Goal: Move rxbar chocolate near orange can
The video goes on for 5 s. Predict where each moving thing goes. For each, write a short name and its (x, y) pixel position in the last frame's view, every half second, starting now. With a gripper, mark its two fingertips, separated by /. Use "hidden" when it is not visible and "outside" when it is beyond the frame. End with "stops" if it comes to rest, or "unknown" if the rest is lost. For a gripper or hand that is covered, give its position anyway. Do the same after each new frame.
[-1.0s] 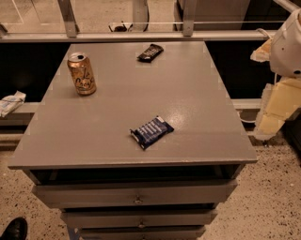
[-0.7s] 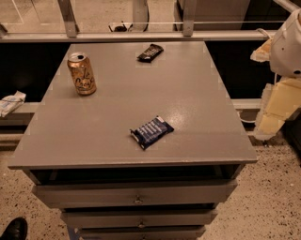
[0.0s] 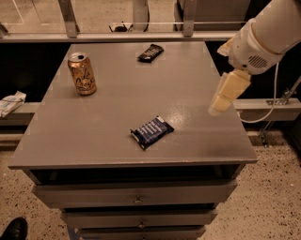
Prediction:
robot gripper: (212, 113)/(218, 51) (192, 99)/(204, 45) (189, 97)/(202, 43) (167, 79)/(186, 36) (150, 62)/(172, 32) (139, 58)/(162, 34) (133, 57)/(155, 36) (130, 58)/(151, 39) (128, 59)/(149, 41) (135, 55)/(144, 47) (138, 53)/(142, 49)

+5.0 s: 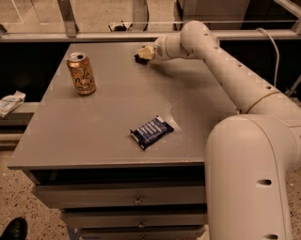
black chocolate rxbar: (145, 55) (145, 55) (146, 51) (145, 47) (142, 45) (124, 48) (113, 57) (106, 68) (103, 77) (103, 83) (103, 86)
robot gripper: (138, 53)/(142, 49) (138, 52)/(142, 49) (139, 49)/(142, 45) (139, 44)/(142, 41) (136, 42)/(138, 39) (117, 45)/(120, 41) (106, 54)/(108, 50) (98, 66)/(101, 61) (95, 75)/(98, 71) (95, 78)/(98, 72) (100, 84)/(111, 64)

